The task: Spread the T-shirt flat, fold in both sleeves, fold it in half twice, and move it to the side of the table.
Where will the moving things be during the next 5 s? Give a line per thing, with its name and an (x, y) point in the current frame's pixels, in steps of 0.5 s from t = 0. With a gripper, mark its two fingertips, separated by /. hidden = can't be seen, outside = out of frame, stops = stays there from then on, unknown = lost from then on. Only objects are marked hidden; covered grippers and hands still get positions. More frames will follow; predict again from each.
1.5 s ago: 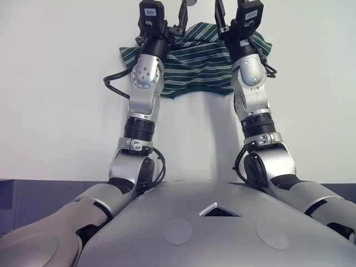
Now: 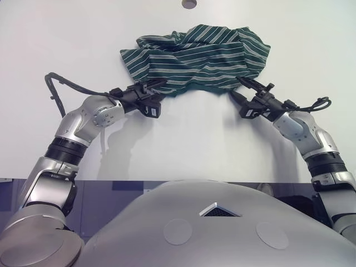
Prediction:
green striped T-shirt: (196, 60) (195, 47) (195, 33) (195, 37) (197, 66) (197, 80) (193, 73) (192, 70) stops
left gripper: (167, 80)/(166, 94) outside outside outside outside (142, 11)/(144, 14) (121, 22)/(130, 28) (104, 22)/(118, 28) (91, 13)/(107, 19) (78, 4)/(96, 10) (96, 26)/(112, 32)
right gripper: (236, 77)/(229, 90) outside outside outside outside (231, 12)/(230, 15) (256, 19)/(247, 23) (274, 17)/(261, 21) (287, 8)/(273, 10) (300, 0)/(285, 0) (300, 0)/(282, 0)

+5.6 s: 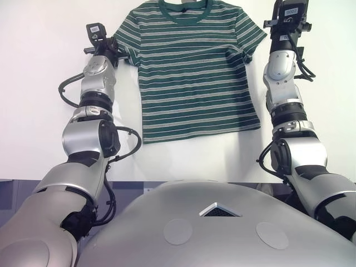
left gripper: (113, 39)/(120, 43) (114, 38)/(117, 40) (127, 8)/(130, 9) (152, 10)/(157, 12) (163, 7)/(174, 9) (156, 0)/(176, 1) (156, 0)/(176, 0) (155, 0)/(176, 0) (149, 26)/(164, 38) (144, 87)/(147, 111) (154, 122)/(150, 136)
right gripper: (300, 0)/(278, 0) (298, 0)/(276, 0) (295, 0)/(274, 0) (293, 13)/(275, 10) (282, 26)/(267, 24) (265, 33)/(257, 35) (248, 26)/(245, 27) (219, 12)/(210, 14) (223, 26)/(208, 37) (257, 76)/(248, 97) (258, 111)/(256, 123)

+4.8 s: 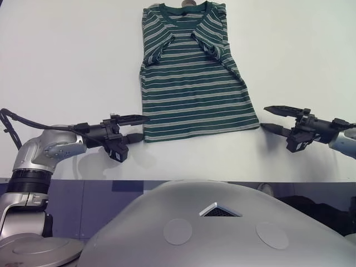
green striped T-shirt: (193, 75) (193, 75) (192, 73) (193, 109) (193, 87) (190, 74) (190, 74) (197, 78) (223, 94) (238, 104) (225, 99)
left gripper: (150, 118)/(146, 137) (159, 127)/(156, 136) (163, 130)/(161, 133) (152, 171)/(150, 174) (141, 91)/(140, 94) (140, 45)/(139, 48) (106, 29)/(115, 41) outside outside (203, 59)/(207, 75) (211, 73)/(212, 86)
right gripper: (264, 108)/(259, 125) (249, 116)/(251, 121) (246, 113)/(248, 116) (262, 153)/(264, 157) (261, 72)/(263, 75) (247, 43)/(248, 46) (242, 24)/(231, 34) (163, 74)/(158, 84) (221, 111)/(222, 122) (255, 114)/(257, 126) (241, 81)/(240, 93)

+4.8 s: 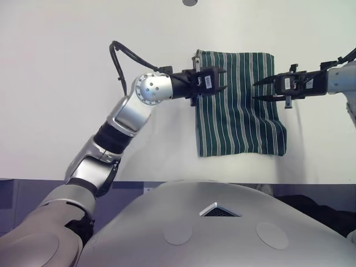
green striped T-shirt: (238, 104) (206, 93) (188, 85) (188, 86) (188, 87) (189, 87) (189, 89) (188, 103) (188, 112) (186, 99) (185, 90)
left gripper: (226, 71)/(227, 87) (188, 75)/(188, 85) (162, 73)/(165, 88) (154, 79)/(158, 103) (157, 99)/(155, 115) (172, 106)/(168, 117) (174, 116)/(171, 119) (172, 132)/(170, 135) (164, 126)/(162, 130) (160, 94)/(159, 98) (142, 59)/(148, 64)
right gripper: (253, 85)/(252, 97) (223, 74)/(222, 87) (219, 72)/(216, 89) (245, 88)/(240, 111) (243, 104)/(240, 123) (224, 105)/(224, 120) (217, 117)/(220, 119) (221, 130)/(223, 133) (225, 121)/(226, 125) (218, 83)/(219, 87) (218, 66)/(217, 69)

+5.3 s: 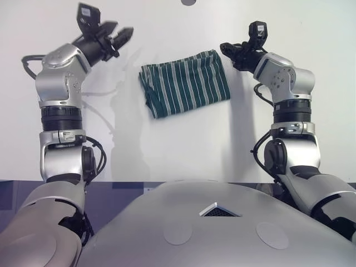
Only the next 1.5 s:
green striped T-shirt: (185, 84) (185, 84) (143, 68) (101, 51)
left gripper: (117, 23)/(133, 28) (198, 62)/(201, 91) (176, 39)/(191, 58) (155, 16)/(181, 26)
right gripper: (224, 45)/(221, 48) (301, 36)/(279, 34) (294, 24)/(271, 24) (287, 13)/(262, 14)

